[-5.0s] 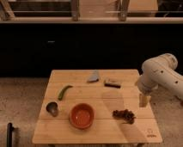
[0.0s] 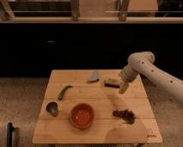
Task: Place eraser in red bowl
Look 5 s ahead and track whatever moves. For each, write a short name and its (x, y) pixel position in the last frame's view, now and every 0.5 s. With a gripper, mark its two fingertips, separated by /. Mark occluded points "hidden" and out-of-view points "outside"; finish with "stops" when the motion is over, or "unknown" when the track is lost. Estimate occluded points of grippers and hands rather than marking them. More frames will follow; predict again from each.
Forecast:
robot's right gripper: (121, 91)/(120, 74) (119, 89)/(118, 72) (118, 87)/(116, 71) (117, 85)/(115, 69) (115, 85)/(113, 69) (114, 85)/(111, 69) (114, 86)/(110, 70) (114, 86)/(112, 70) (112, 84)/(112, 70) (113, 86)/(113, 72) (114, 88)/(114, 75)

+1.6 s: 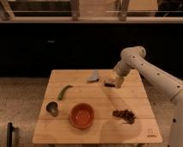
robot's right gripper: (116, 85)/(114, 69) (115, 85)/(112, 69) (114, 85)/(111, 69) (114, 86)/(111, 70) (113, 85)/(112, 70) (112, 85)/(112, 71) (113, 86)/(113, 73) (114, 89)/(114, 75) (113, 87)/(114, 76) (114, 83)/(114, 80) (114, 80)/(114, 79)

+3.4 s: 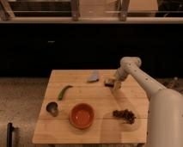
black and beige eraser: (113, 83) (112, 83) (112, 82) (112, 82) (111, 81) (111, 80) (110, 80) (110, 79) (110, 79) stops
robot's right gripper: (114, 88)/(114, 75) (113, 88)/(114, 75) (114, 84)/(114, 79) (114, 80)/(114, 79) (114, 78)/(114, 77) (115, 77)/(115, 76) (115, 74)/(115, 73) (115, 74)/(115, 72) (113, 73)/(113, 72) (112, 74)/(111, 73) (110, 75)/(109, 74)

